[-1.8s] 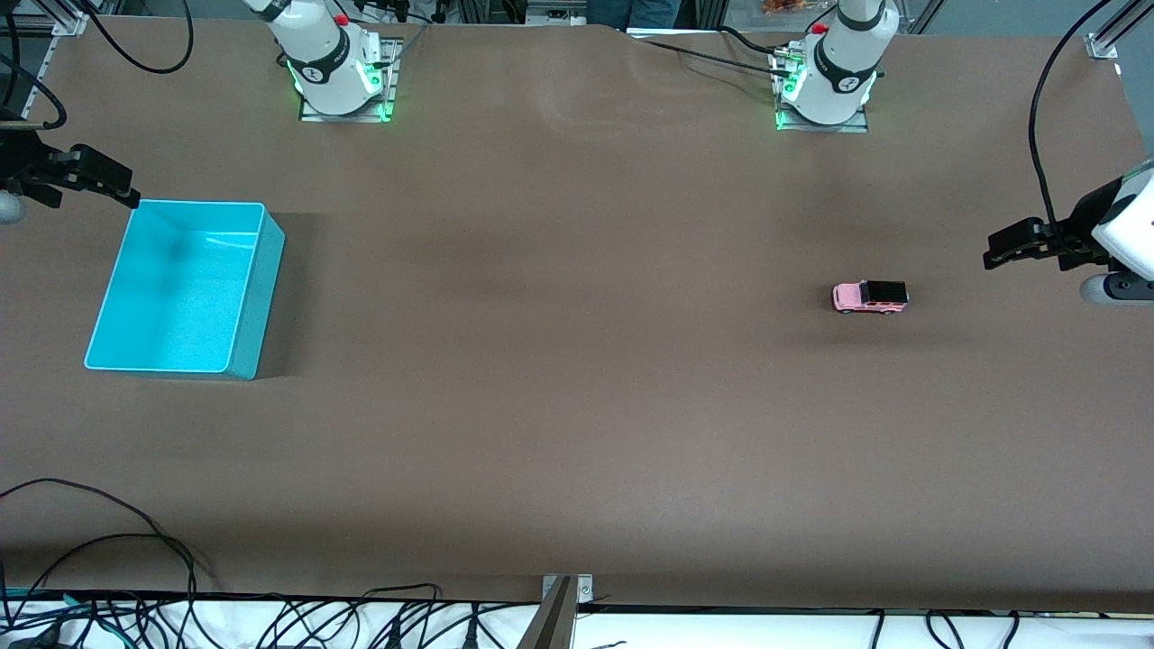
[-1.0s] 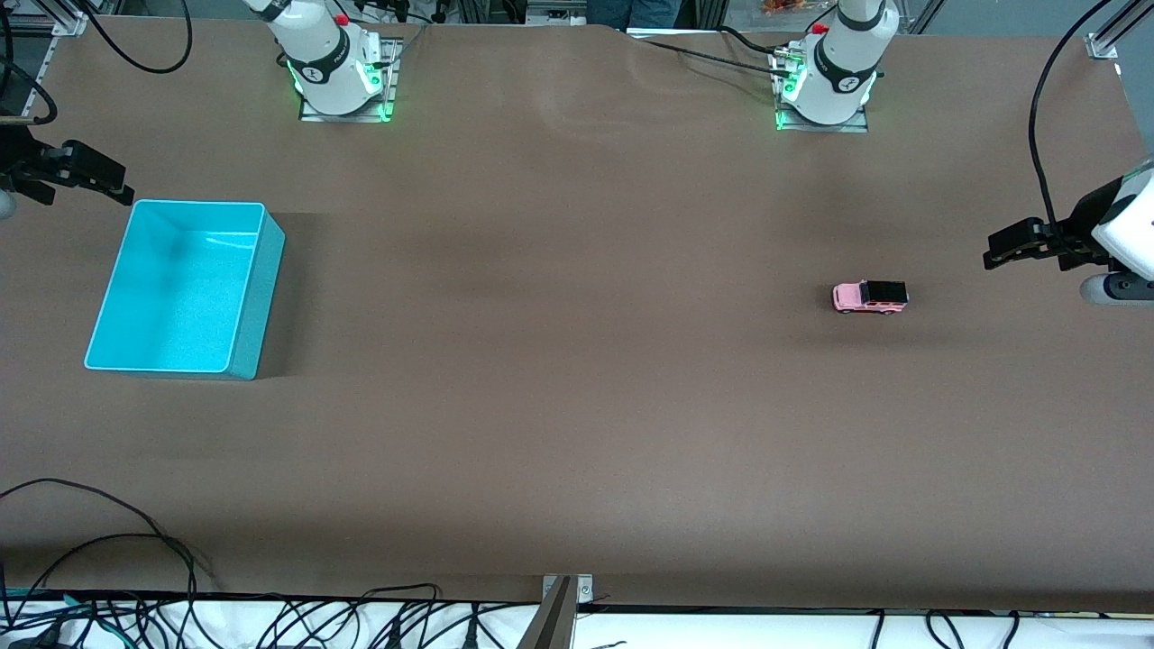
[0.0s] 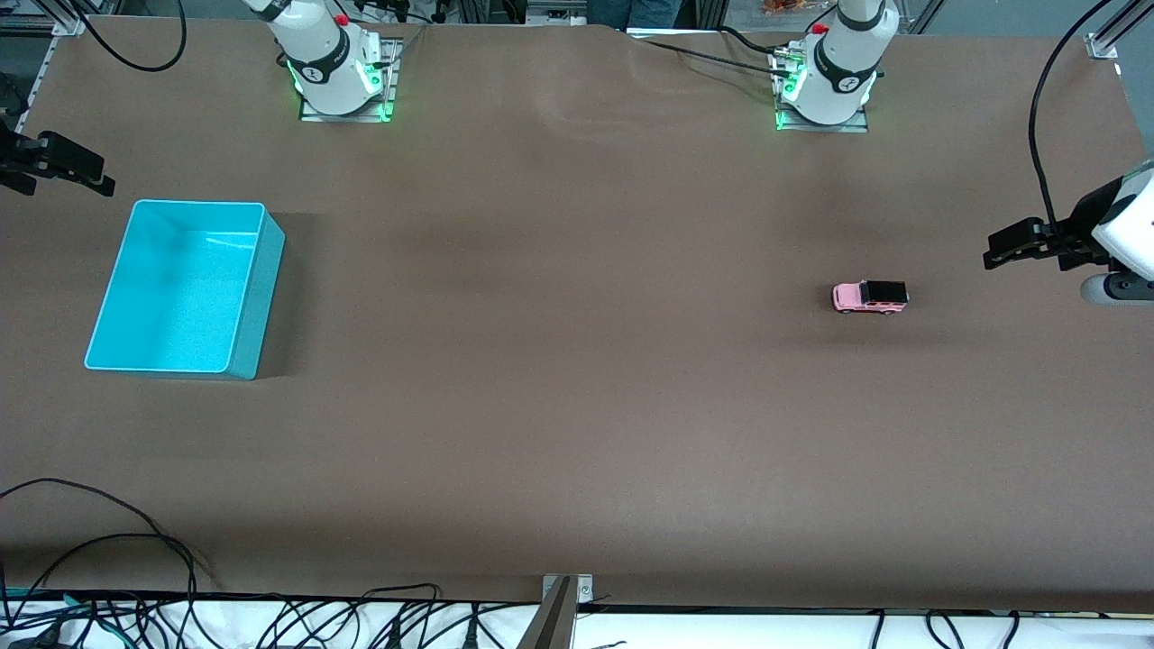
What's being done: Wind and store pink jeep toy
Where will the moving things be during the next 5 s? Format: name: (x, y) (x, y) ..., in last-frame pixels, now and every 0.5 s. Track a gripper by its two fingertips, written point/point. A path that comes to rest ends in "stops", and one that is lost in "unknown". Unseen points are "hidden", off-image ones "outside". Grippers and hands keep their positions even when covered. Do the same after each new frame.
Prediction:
robot's left gripper: (989, 261)/(1058, 262) (989, 261)/(1059, 262) (989, 261)/(1059, 262) (991, 263)/(1060, 260) (992, 281)/(1045, 246) (980, 294)/(1006, 238) (964, 308)/(968, 252) (933, 314)/(929, 262) (901, 308)/(896, 262) (890, 318)/(885, 273) (881, 320)/(876, 279)

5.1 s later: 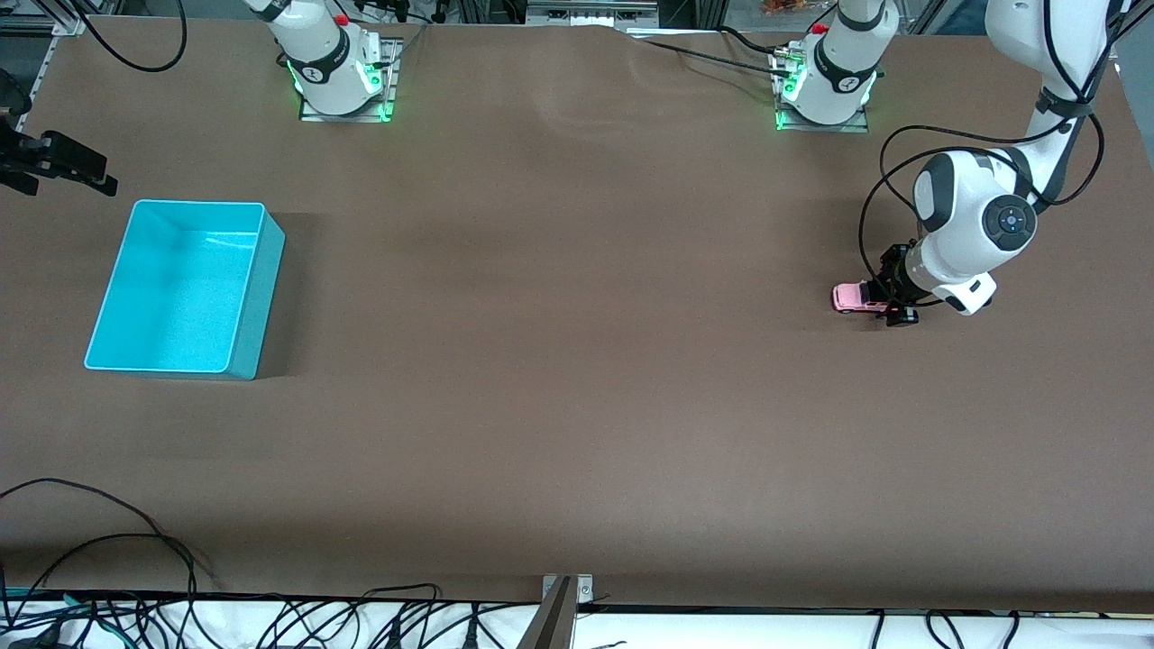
pink toy jeep: (869, 297) (869, 301) (842, 307) (811, 301) (814, 303) (829, 304) (852, 305) (888, 306) (908, 306) (892, 306) (842, 306)
robot's left gripper: (878, 318)/(874, 282) (875, 313)/(872, 290) (847, 318)/(843, 295) (815, 313)/(812, 290) (816, 314)/(813, 291) (821, 315)/(819, 292) (857, 317)/(854, 294) (897, 318)/(893, 295) (919, 318)/(916, 295) (928, 335)/(920, 291) (956, 344)/(946, 298)

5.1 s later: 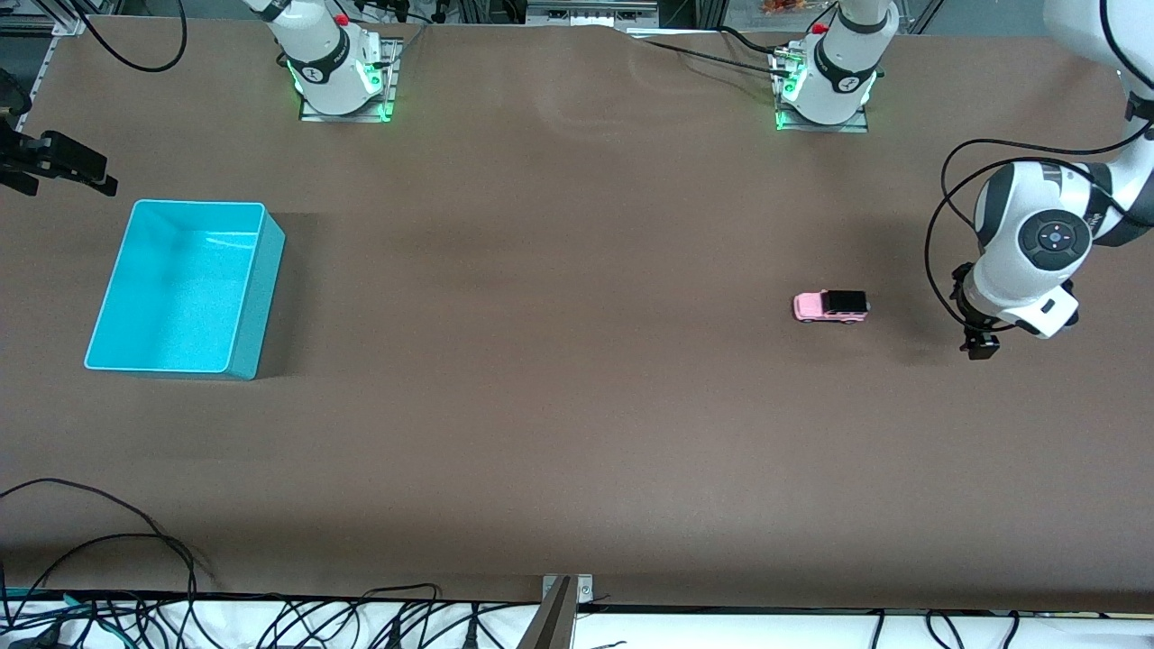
pink toy jeep: (831, 306) (745, 305) (635, 303) (519, 300) (417, 297) (343, 294) (309, 292) stops
robot's left gripper: (964, 348)/(954, 300) (998, 371)/(1004, 318) (1029, 365)/(1067, 321) (1040, 333)/(1101, 310) (1029, 305)/(1100, 302) (1025, 279)/(1098, 278) (1002, 258)/(1075, 259) stops
robot's right gripper: (39, 189)/(111, 189) (39, 189)/(111, 189) (39, 189)/(111, 189) (41, 186)/(113, 186) (42, 185)/(114, 185) (40, 185)/(113, 185) (41, 185)/(113, 185) (40, 186)/(112, 186) (69, 212)/(138, 211) (118, 229)/(184, 224) (117, 238)/(182, 234)

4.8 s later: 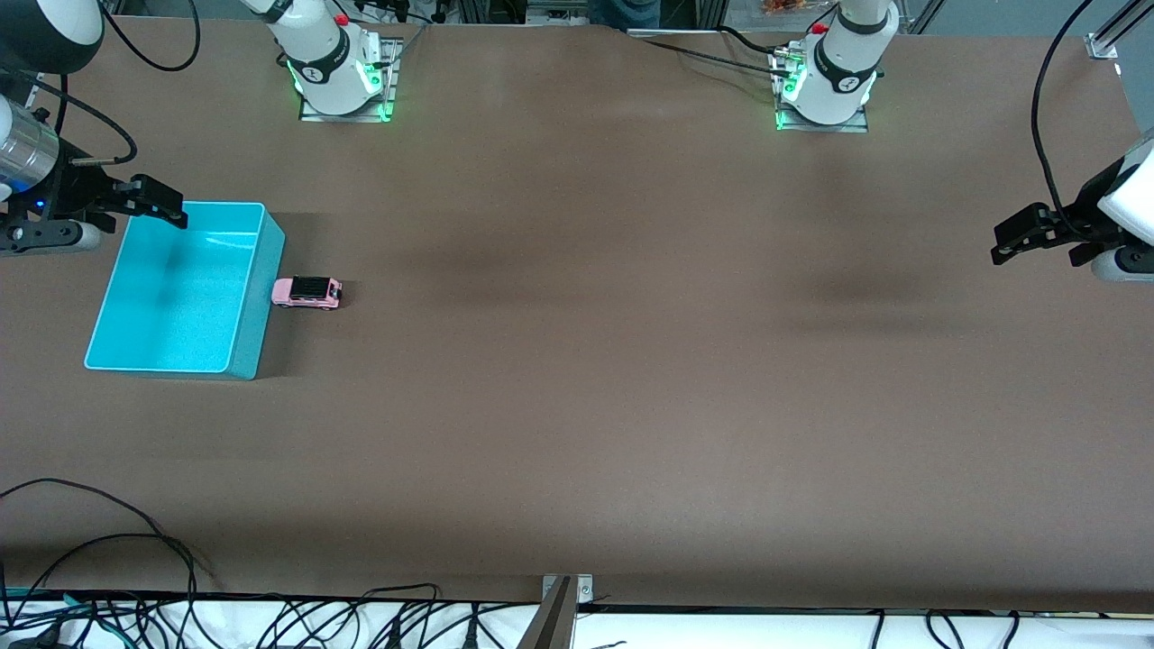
robot's right gripper: (115, 227)/(181, 222) (132, 246)/(194, 242) (184, 249)/(241, 243) (223, 251)/(277, 254) (246, 260)/(296, 265) (265, 246)/(311, 260) (283, 250)/(318, 279) (301, 269)/(313, 311) (314, 270)/(312, 313) (314, 266)/(312, 310) (313, 274)/(311, 304)

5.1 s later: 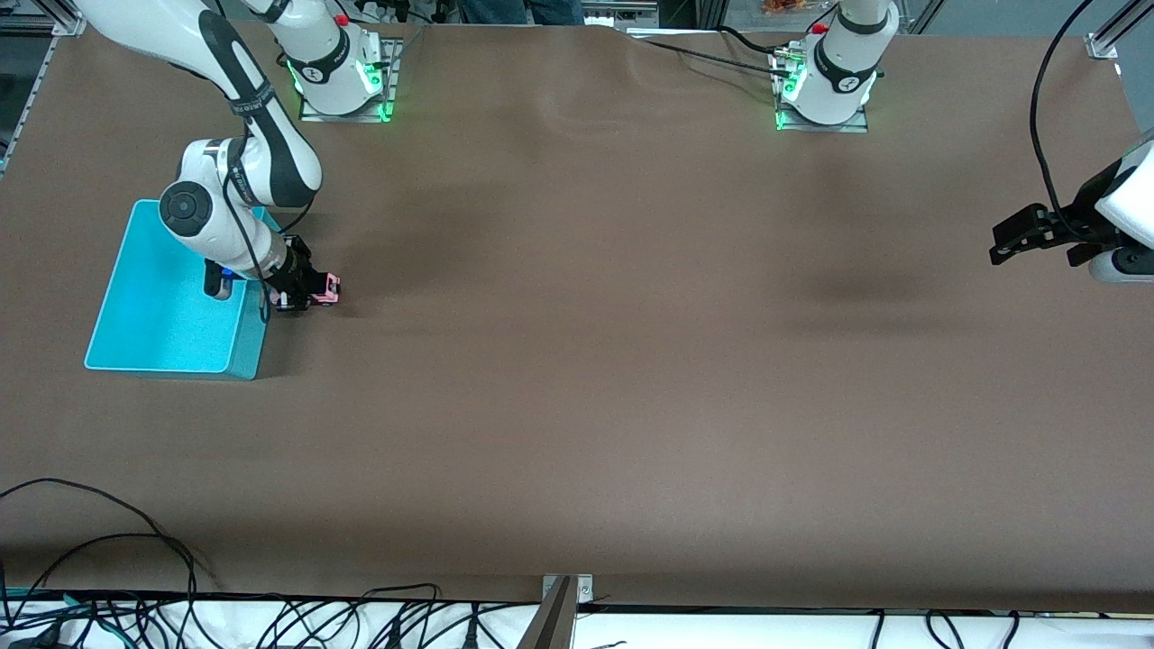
pink toy jeep: (305, 290) (299, 297) (278, 311) (251, 308) (208, 283) (198, 265) (194, 260) stops
robot's right gripper: (313, 277)/(311, 302) (305, 284)/(305, 307) (284, 294)/(289, 317) (253, 297)/(269, 316) (193, 265)/(215, 279) (188, 245)/(210, 256) (183, 246)/(205, 256) (175, 240)/(199, 248) (170, 240)/(201, 251) (161, 234)/(205, 249) (138, 241)/(186, 255)

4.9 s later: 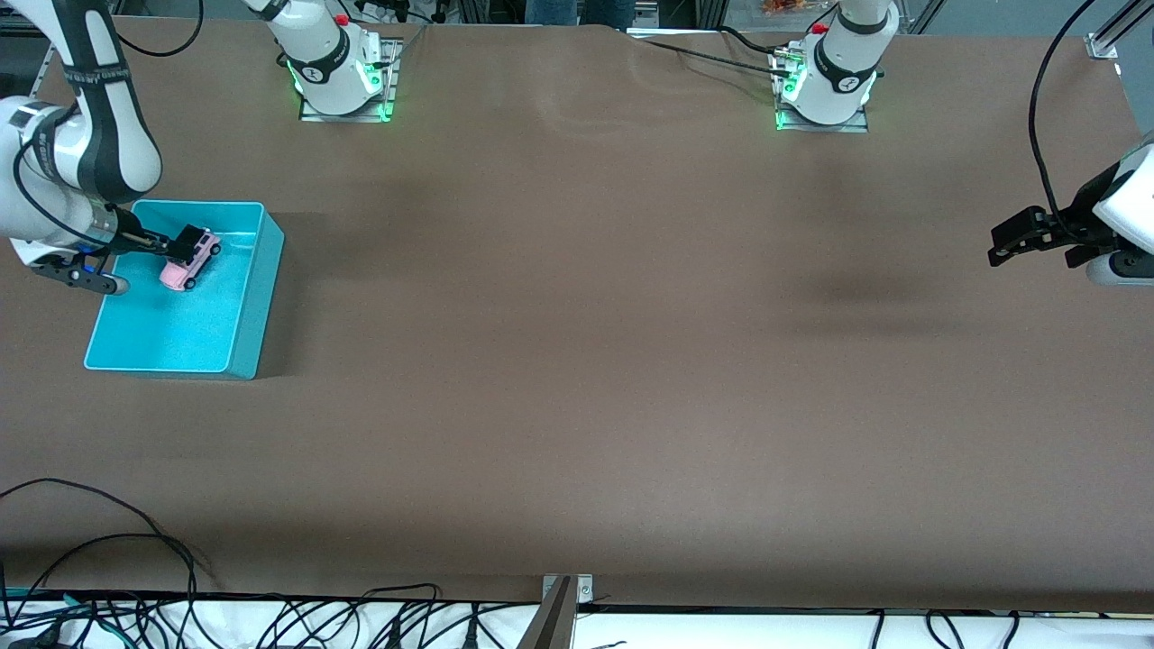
robot's right gripper: (142, 239)/(189, 254) (123, 241)/(175, 257) (90, 208)/(148, 225) (115, 207)/(178, 217) (118, 209)/(182, 220) (88, 192)/(156, 201) (68, 162)/(139, 171) (65, 162)/(136, 171) (57, 191)/(130, 195) (48, 214)/(121, 216) (47, 214)/(120, 216)

